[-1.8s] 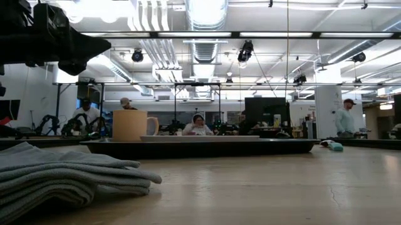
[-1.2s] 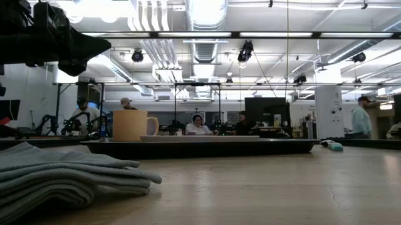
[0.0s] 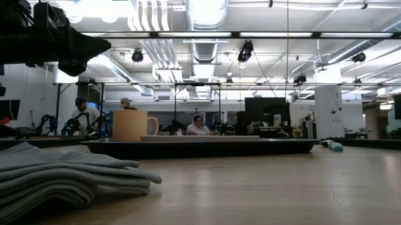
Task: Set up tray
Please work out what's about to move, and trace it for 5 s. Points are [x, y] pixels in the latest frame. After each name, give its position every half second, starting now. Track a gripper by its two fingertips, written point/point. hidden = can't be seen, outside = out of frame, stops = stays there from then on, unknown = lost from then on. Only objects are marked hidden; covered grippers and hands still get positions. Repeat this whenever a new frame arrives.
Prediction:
dark bowl: hidden hidden [399, 77] [276, 69] [227, 91] [197, 108] [198, 117] [200, 122] stops
robot's right gripper: outside outside outside [282, 59]/[282, 59] [212, 84]/[212, 84] [203, 103]/[203, 103] [203, 111]/[203, 111] [205, 116]/[205, 116] [209, 113]/[207, 114] [217, 41]/[220, 50] [257, 35]/[261, 45]

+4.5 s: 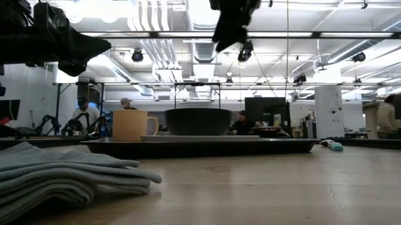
robot's left gripper: [109, 48]/[109, 48] [109, 48]/[109, 48] [109, 48]/[109, 48] [109, 48]/[109, 48] [109, 48]/[109, 48] [109, 48]/[109, 48] [109, 27]/[106, 17] outside [84, 19]/outside [11, 76]/[21, 63] outside/[3, 122]
robot's right gripper: [217, 41]/[220, 50] [257, 35]/[261, 45] outside outside [325, 17]/[325, 17] [321, 26]/[321, 26] [318, 37]/[318, 37] stops

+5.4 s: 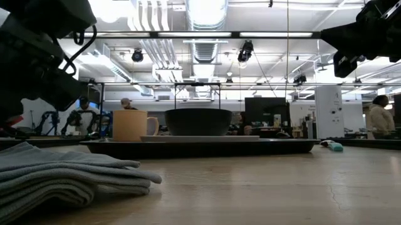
folded gray cloth napkin: [61, 179] [63, 179] [71, 182] [78, 181] [77, 162] [75, 144] [143, 89] [198, 23] [186, 2] [196, 0] [200, 0]
robot's left gripper: outside outside outside outside outside [40, 41]/[40, 41] [113, 2]/[113, 2] outside outside outside outside
robot's right gripper: [319, 36]/[319, 36] [320, 34]/[320, 34] [320, 31]/[320, 31] [320, 31]/[320, 31] [321, 14]/[320, 16] [307, 17]/[302, 30] outside/[290, 17] outside outside outside outside

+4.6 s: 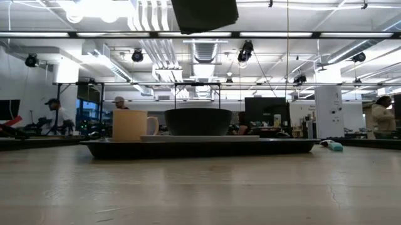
folded gray cloth napkin: [200, 0] [200, 0] [199, 0] [199, 0] [223, 0] [253, 12] [258, 21] [249, 51] [244, 95] [251, 111] [246, 101]
robot's left gripper: outside outside outside outside outside outside [124, 8]/outside [106, 35]/[105, 33] [105, 35]/[105, 35] stops
robot's right gripper: outside outside outside outside outside outside [271, 2]/[271, 2] [254, 37]/[254, 37] [252, 76]/[252, 76] [259, 92]/[259, 92] [242, 72]/[242, 72]

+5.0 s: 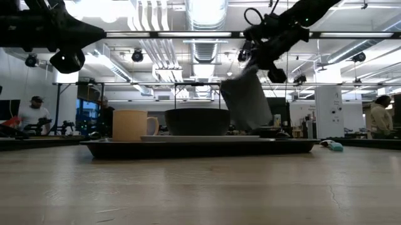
folded gray cloth napkin: [246, 101] [224, 98] [236, 108] [233, 116] [254, 119] [275, 122] [284, 123] [287, 130] [291, 135] stops
robot's right gripper: [242, 72]/[242, 72] [224, 70]/[224, 70] [229, 78]/[229, 78] [237, 91]/[237, 91] [273, 97]/[273, 97] [294, 112]/[294, 112] [285, 99]/[289, 106] [269, 82]/[275, 93] [288, 99]/[291, 108] [301, 114]/[297, 115] [309, 127]/[305, 126]

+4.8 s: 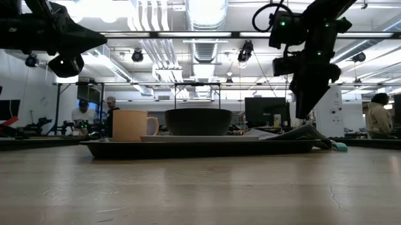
folded gray cloth napkin: [291, 135] [291, 135] [291, 136] [290, 135] [288, 135] [286, 135] [286, 135] [285, 136] [283, 137] [283, 137] [279, 138]
robot's right gripper: [302, 118]/[299, 119] [309, 129]/[305, 128] [307, 134]/[305, 134] [277, 124]/[277, 124] [276, 116]/[277, 119] [270, 116]/[275, 115] [269, 128]/[269, 128] [267, 146]/[267, 146] [257, 136]/[257, 136] [259, 144]/[259, 144] [246, 142]/[246, 142]

